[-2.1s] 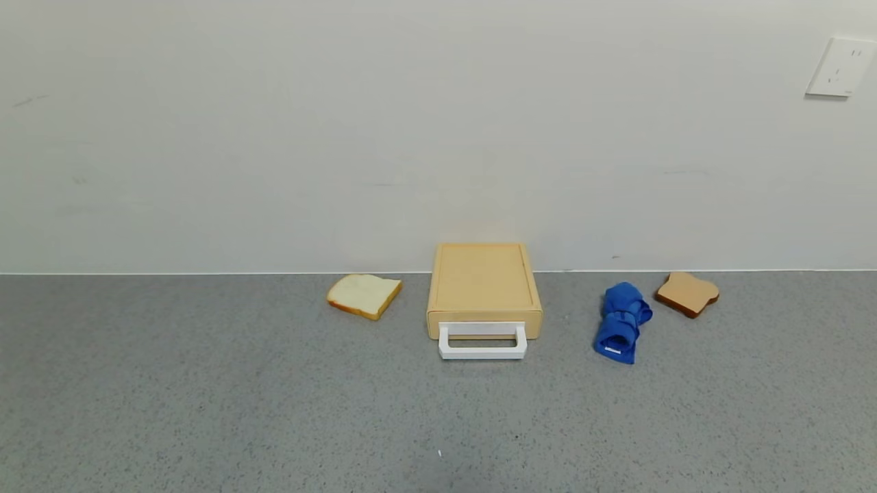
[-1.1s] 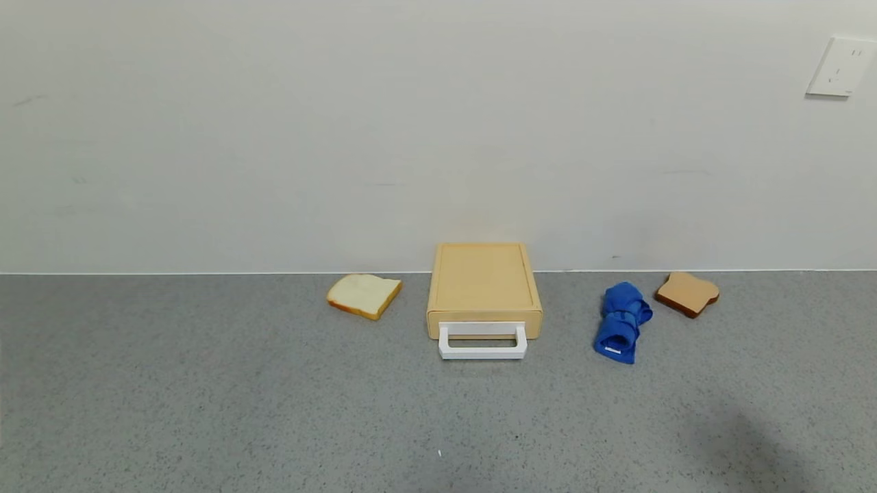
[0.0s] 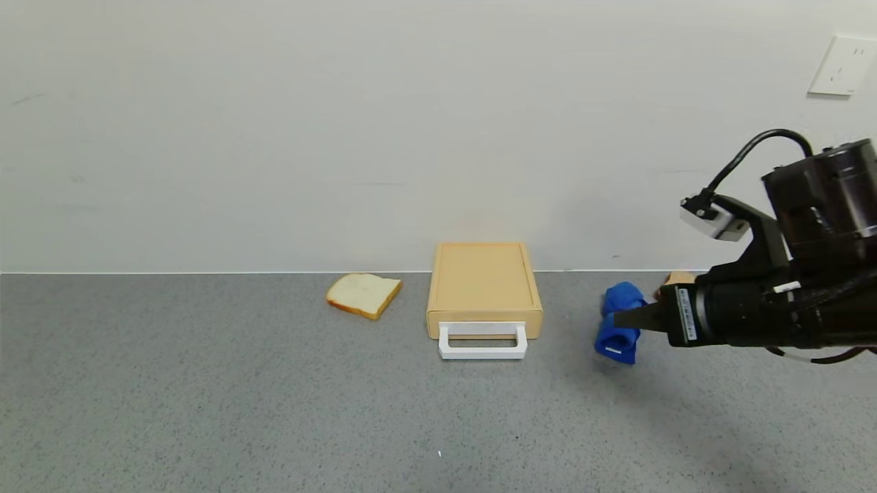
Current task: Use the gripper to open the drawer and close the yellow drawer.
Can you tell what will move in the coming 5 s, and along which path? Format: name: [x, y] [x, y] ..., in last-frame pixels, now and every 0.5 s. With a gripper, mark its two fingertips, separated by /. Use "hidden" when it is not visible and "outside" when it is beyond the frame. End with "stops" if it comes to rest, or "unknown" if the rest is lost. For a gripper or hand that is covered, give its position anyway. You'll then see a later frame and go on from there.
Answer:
yellow drawer with white handle: [484, 301] [484, 301] [484, 301] [484, 301] [484, 301] [484, 301] [484, 301] [484, 305] [485, 314] [485, 322] [486, 330]
robot's right gripper: [614, 322]/[644, 321] [556, 319]/[559, 319] [510, 321]/[513, 320] [481, 324]/[484, 324] [467, 331]/[470, 331] [464, 337]/[467, 336] [464, 343]/[467, 342] [460, 354]/[463, 353] [462, 372]/[465, 372] [466, 386]/[469, 386] [472, 398]/[475, 398]

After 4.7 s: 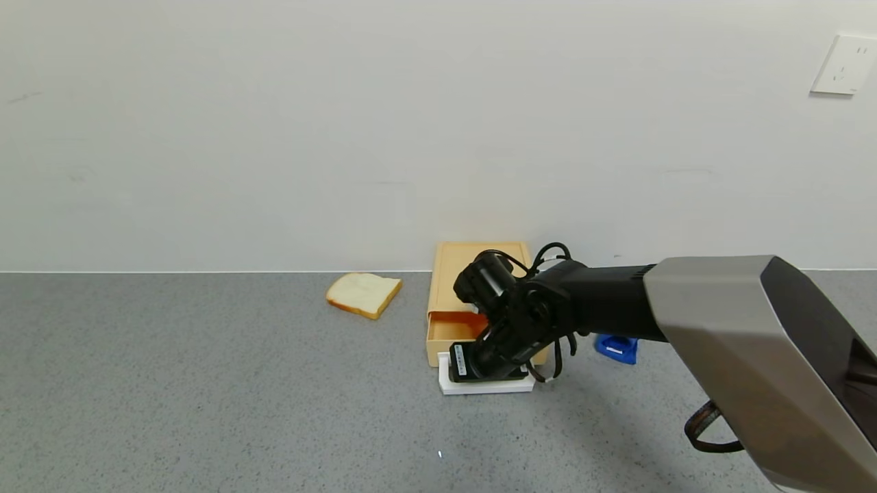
yellow drawer with white handle: [485, 325] [486, 332] [487, 343] [489, 355] [489, 366] [489, 371] stops
robot's right gripper: [468, 388]/[471, 388] [471, 402]/[475, 402] [469, 418]/[472, 418] [470, 432]/[473, 432] [466, 445]/[470, 445] [465, 452]/[469, 452] [464, 454]/[468, 453] [474, 412]/[478, 412] [552, 360]/[556, 359] [622, 376]/[625, 375] [629, 379]/[633, 379]

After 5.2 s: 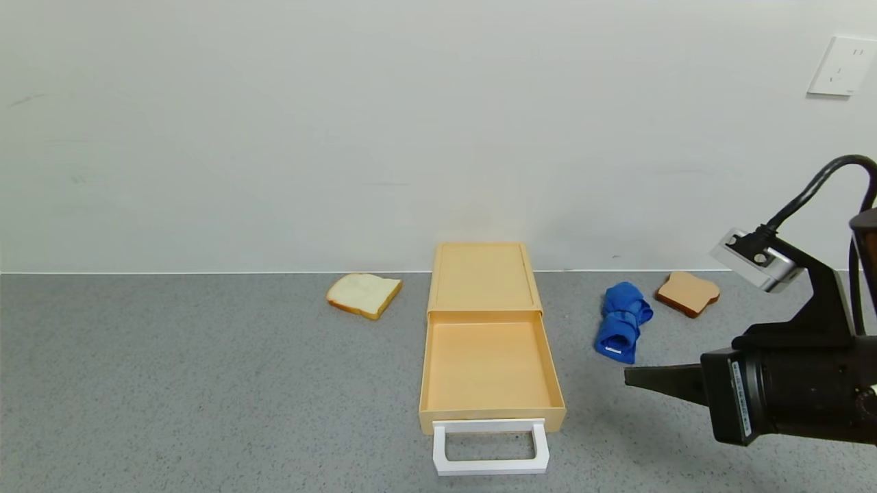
yellow drawer with white handle: [491, 377] [491, 377] [491, 377] [491, 377] [491, 377] [491, 377] [490, 376] [490, 376] [489, 374] [488, 366] [487, 359]
robot's right gripper: [630, 380]/[633, 380] [628, 394]/[632, 393] [616, 417]/[620, 415] [560, 446]/[563, 444] [510, 453]/[514, 451] [486, 452]/[490, 450] [483, 448]/[487, 447] [481, 438]/[485, 437] [478, 428]/[482, 427] [478, 417]/[481, 416] [480, 408]/[483, 407]

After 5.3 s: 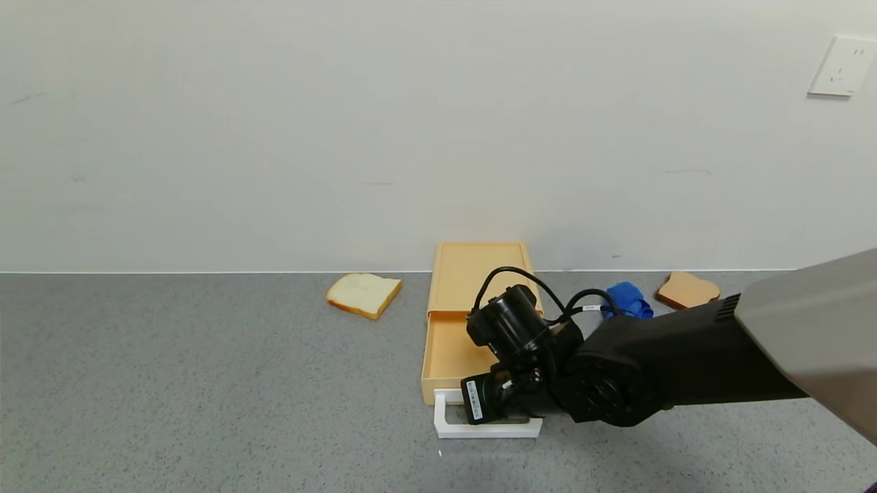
yellow drawer with white handle: [486, 353] [485, 343] [485, 329] [485, 319] [484, 309] [484, 301] stops
robot's right gripper: [482, 395]/[486, 395] [482, 382]/[486, 381] [481, 364]/[484, 363] [481, 345]/[484, 344] [480, 334]/[483, 334] [481, 329]/[484, 329] [482, 328]/[485, 327] [484, 327]/[487, 327] [498, 332]/[501, 331] [543, 350]/[555, 344] [604, 391]/[645, 365]

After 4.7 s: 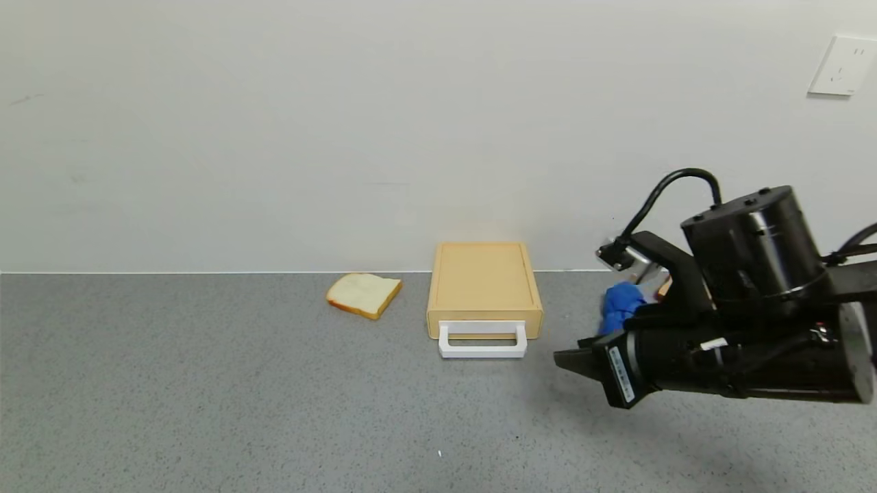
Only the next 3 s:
robot's right gripper: [559, 362]/[584, 349] [629, 394]/[676, 365] [723, 388]/[792, 359] outside outside outside outside

